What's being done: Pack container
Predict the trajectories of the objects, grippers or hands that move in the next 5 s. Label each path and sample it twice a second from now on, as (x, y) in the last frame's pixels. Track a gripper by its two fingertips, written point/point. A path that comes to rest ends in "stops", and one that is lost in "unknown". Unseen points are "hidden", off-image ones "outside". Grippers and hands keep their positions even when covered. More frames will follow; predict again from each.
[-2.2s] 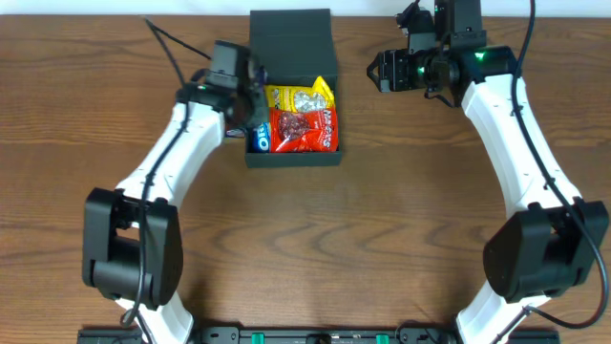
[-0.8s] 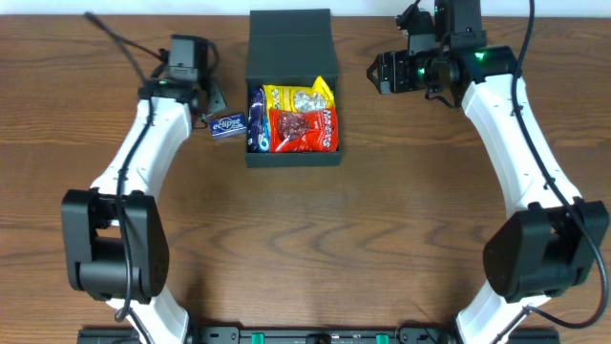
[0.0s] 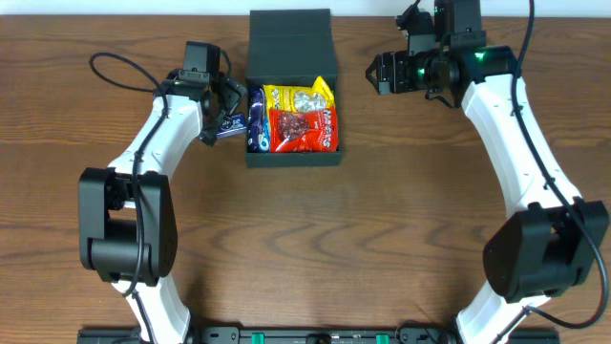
blue Eclipse gum pack: (228, 125) (230, 124) (230, 124) (223, 129) (235, 122) (246, 116) (258, 109) (265, 112) (271, 114) stops
left gripper: (242, 99)/(210, 142) (237, 107)/(221, 151) (236, 112)/(225, 146) (227, 116)/(221, 143) (240, 110)/(234, 134) (253, 104)/(246, 124) (266, 98)/(258, 115) (285, 107)/(261, 111) (291, 106)/(261, 103) (250, 65)/(246, 71) (222, 63)/(218, 68)
right gripper: (366, 71)/(367, 75) (365, 72)/(366, 76) (364, 72)/(365, 76) (364, 73)/(365, 77) (368, 72)/(369, 77) (372, 71)/(373, 76) (376, 71)/(377, 75) (378, 70)/(379, 74) (379, 68)/(380, 73) (374, 65)/(375, 70) (368, 63)/(369, 68)

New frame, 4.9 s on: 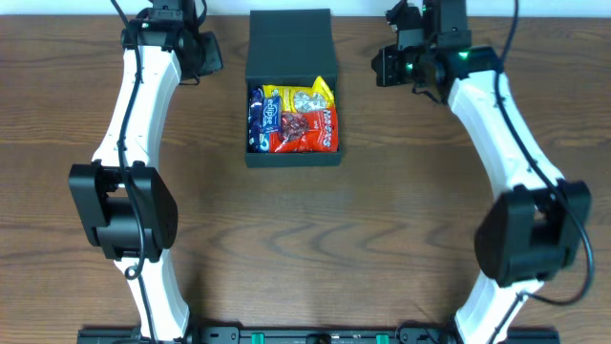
dark green box with hinged lid: (292, 89) (292, 89) (293, 88) (293, 86) (294, 84) (295, 82) (295, 82) (294, 100) (293, 122) stops
left gripper: (220, 63)/(216, 69) (230, 61)/(227, 66) (238, 57)/(236, 62) (243, 50)/(240, 56) (247, 43)/(245, 49) (248, 39)/(246, 44) (243, 37)/(241, 43) (236, 53)/(234, 58) (227, 73)/(225, 76) (210, 67)/(208, 72) (214, 72)/(213, 77)
right gripper: (371, 62)/(372, 67) (355, 69)/(356, 73) (345, 70)/(346, 75) (345, 62)/(346, 70) (345, 55)/(346, 64) (346, 47)/(347, 59) (349, 36)/(349, 55) (347, 52)/(348, 65) (344, 74)/(346, 77) (380, 33)/(381, 38) (356, 75)/(358, 79)

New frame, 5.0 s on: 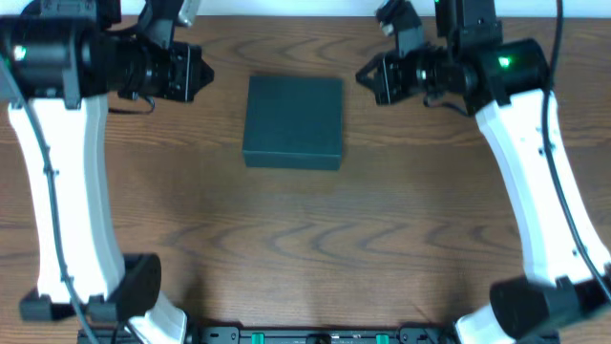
left gripper: (214, 72)/(213, 77) (225, 181)/(224, 186) (236, 290)/(235, 295) (226, 296)/(257, 312) (222, 292)/(262, 312) (209, 257)/(253, 276) (187, 226)/(233, 233) (178, 209)/(227, 213) (178, 205)/(228, 212) stops
right gripper: (356, 75)/(358, 79) (375, 172)/(377, 177) (394, 269)/(395, 274) (384, 303)/(413, 283) (380, 307)/(416, 280) (380, 307)/(416, 280) (380, 307)/(416, 280) (380, 307)/(416, 280) (380, 307)/(416, 280) (379, 293)/(417, 266) (377, 271)/(418, 242)

